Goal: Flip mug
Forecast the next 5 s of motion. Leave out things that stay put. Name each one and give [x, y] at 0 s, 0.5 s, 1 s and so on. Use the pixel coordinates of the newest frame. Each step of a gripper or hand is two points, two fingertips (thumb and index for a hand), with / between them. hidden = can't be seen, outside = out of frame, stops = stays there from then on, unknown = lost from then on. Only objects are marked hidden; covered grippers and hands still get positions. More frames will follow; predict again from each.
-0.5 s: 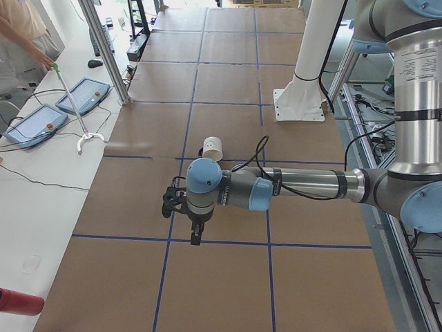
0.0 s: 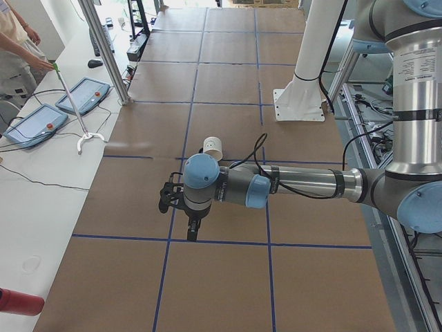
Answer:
white mug with black handle: [212, 149] hidden hidden hidden hidden hidden [212, 147] [210, 140] [208, 131] [209, 117] [211, 102]
black robot gripper: [191, 241]/[193, 237] [194, 216]/[196, 211] [197, 191]/[200, 188] [204, 177]/[207, 175] [211, 164]/[214, 162] [214, 154]/[218, 152] [212, 150]/[216, 149] [210, 142]/[214, 140] [208, 132]/[211, 130] [208, 116]/[211, 114] [208, 99]/[211, 97]
human hand on the left: [52, 65]/[52, 70] [50, 58]/[52, 63] [48, 51]/[51, 56] outside outside outside outside outside outside outside outside

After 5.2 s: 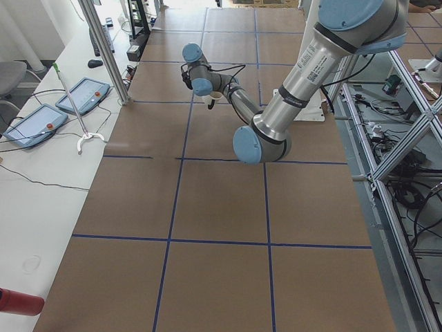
white mug with black handle: [212, 98] [216, 98] [221, 98] stops
black robot gripper: [209, 94]/[211, 92] [214, 92]/[216, 90] [219, 91]/[221, 89] [214, 96]/[216, 94] [206, 102]/[209, 101] [199, 109]/[201, 108] [195, 158]/[199, 158] [192, 216]/[197, 216] [192, 229]/[197, 230] [192, 240]/[197, 240] [192, 245]/[196, 245]

